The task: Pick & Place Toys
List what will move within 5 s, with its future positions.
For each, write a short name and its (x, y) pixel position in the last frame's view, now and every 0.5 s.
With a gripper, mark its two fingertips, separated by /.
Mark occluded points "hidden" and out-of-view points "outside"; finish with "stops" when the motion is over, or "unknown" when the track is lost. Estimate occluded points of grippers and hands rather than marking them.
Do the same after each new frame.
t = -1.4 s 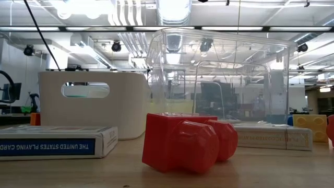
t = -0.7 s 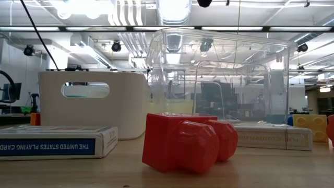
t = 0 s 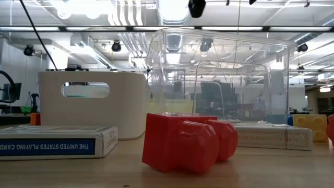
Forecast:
green foam die: hidden hidden hidden hidden hidden hidden hidden (135, 1) (124, 3) (106, 6) (96, 8)
robot's left gripper: outside outside outside outside outside outside outside (136, 6)/outside (120, 25)/(124, 10) (104, 26)/(107, 10) (92, 29)/(94, 14)
robot's right gripper: outside outside outside outside outside outside outside outside (144, 7)/(144, 8) (131, 15)/(132, 16) (126, 16)/(127, 16)

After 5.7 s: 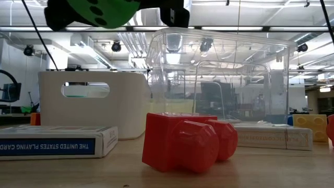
green foam die: (103, 5) (123, 1) (162, 2) (193, 4) (213, 8) (214, 4) (230, 1) (242, 12) (254, 22) (266, 44) (266, 52)
clear plastic bin: (219, 79) (219, 79) (220, 80) (223, 81) stops
robot's left gripper: (104, 23)/(106, 7) (118, 3)/outside (136, 0)/outside (164, 13)/outside (171, 12)/outside (175, 4)/outside outside outside (190, 20)/outside (189, 58)/(201, 30) (193, 59)/(206, 36)
robot's right gripper: (132, 14)/(132, 15) outside outside (189, 35)/(189, 35) (196, 31)/(196, 31) (193, 10)/(193, 10) outside (228, 9)/(228, 9) (238, 30)/(238, 30) (245, 59)/(245, 59) (247, 64)/(247, 64)

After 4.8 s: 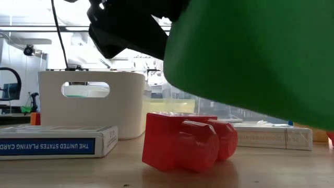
robot's left gripper: (188, 60)/(199, 34) (192, 62)/(204, 39) (189, 65)/(200, 43) (187, 58)/(196, 29) (175, 55)/(180, 27) (156, 36)/(155, 7) (142, 44)/(136, 15) (135, 50)/(128, 26) (135, 50)/(128, 26) (135, 50)/(128, 26) (133, 52)/(126, 29)
robot's right gripper: (252, 73)/(252, 73) (246, 67)/(246, 67) (245, 69)/(245, 69) (296, 21)/(296, 21) outside/(316, 22) outside/(287, 29) outside outside outside outside outside

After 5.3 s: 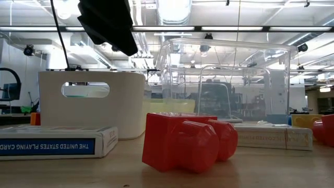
green foam die: hidden hidden hidden hidden hidden (332, 96) (332, 96) (332, 96) (328, 79) (321, 51) hidden
red toy block: (327, 131) (322, 130) (322, 130) (322, 130) (321, 129) (318, 129) stops
yellow toy block: (308, 127) (300, 127) (300, 127) (300, 127) (299, 127) (295, 127) stops
robot's left gripper: (133, 53)/(125, 30) (132, 53)/(124, 31) (129, 56)/(121, 36) (127, 57)/(117, 36) (127, 56)/(119, 34) (129, 56)/(122, 34) (144, 54)/(141, 34) (150, 60)/(145, 16) (147, 58)/(145, 24) (141, 48)/(134, 5) outside

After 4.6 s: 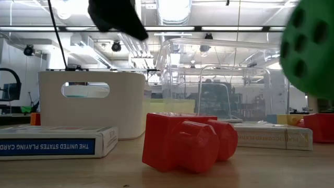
green foam die: (319, 46) hidden hidden hidden hidden hidden hidden hidden hidden hidden (124, 1)
robot's left gripper: (144, 35)/outside outside outside outside outside outside outside outside outside outside outside

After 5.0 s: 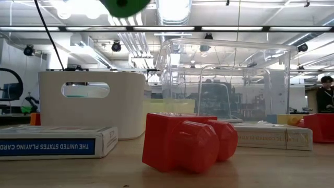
green foam die: (124, 1) (115, 38) (109, 65) (107, 78) (107, 87) (106, 95) (106, 102) stops
robot's left gripper: outside (111, 39)/(110, 39) (110, 52)/(109, 52) (109, 67)/(107, 68) (110, 74)/(108, 75) (111, 86)/(109, 87) (110, 87)/(109, 88) (114, 83)/(108, 89) (119, 73)/(113, 77) (122, 32)/(114, 11) (75, 9)/outside
robot's right gripper: outside outside outside/(280, 19) outside/(277, 25) (280, 3)/(276, 27) (281, 10)/(276, 32) (281, 14)/(277, 35) (281, 14)/(277, 35) (281, 13)/(276, 35) (280, 13)/(276, 35) (277, 20)/(274, 41)

